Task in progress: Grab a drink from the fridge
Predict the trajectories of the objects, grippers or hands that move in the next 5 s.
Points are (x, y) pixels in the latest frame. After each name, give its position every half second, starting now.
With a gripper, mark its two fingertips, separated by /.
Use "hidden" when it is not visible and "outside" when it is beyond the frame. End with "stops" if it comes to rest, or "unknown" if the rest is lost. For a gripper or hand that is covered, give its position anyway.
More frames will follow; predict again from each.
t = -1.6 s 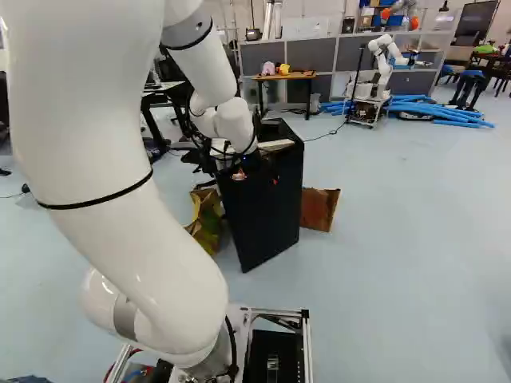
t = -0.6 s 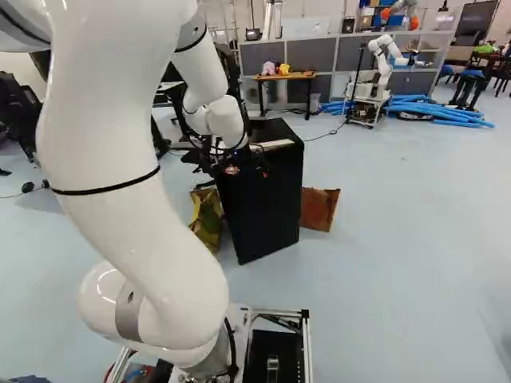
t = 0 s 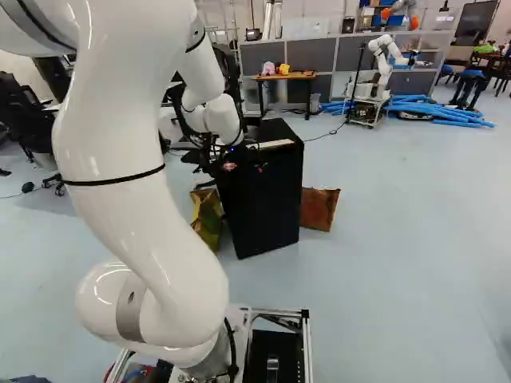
black robot gripper: (236, 166)/(261, 169) (235, 165)/(261, 168) (234, 164)/(260, 167) (234, 163)/(259, 166) (233, 163)/(259, 165) (233, 162)/(258, 165) (230, 160)/(257, 164) (229, 147)/(256, 149) (228, 135)/(254, 136) (229, 132)/(254, 132) (230, 131)/(255, 132)

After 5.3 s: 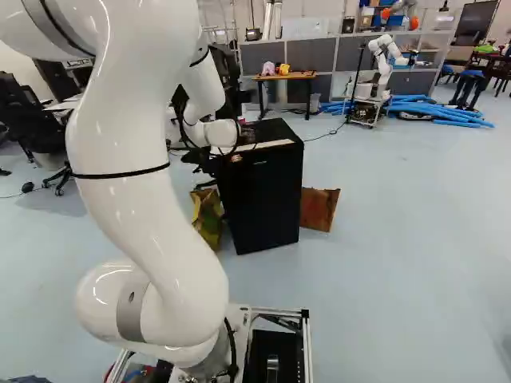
black robot gripper: (231, 130)/(255, 131) (232, 127)/(256, 128) (233, 124)/(256, 125) (233, 125)/(256, 126) (233, 125)/(256, 126) (234, 125)/(255, 126) (236, 125)/(251, 125) (236, 123)/(249, 124) (236, 118)/(249, 119) stops

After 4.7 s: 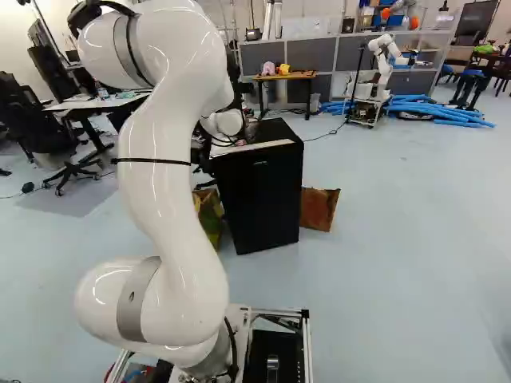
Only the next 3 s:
red drink can: hidden hidden (240, 119) (239, 126) (238, 135) (235, 150) (233, 165)
black robot gripper: (236, 114)/(248, 115) (235, 115)/(248, 116) (234, 118)/(247, 119) (233, 124)/(247, 125) (230, 135)/(246, 135) (226, 150)/(244, 150) (224, 166)/(243, 166)

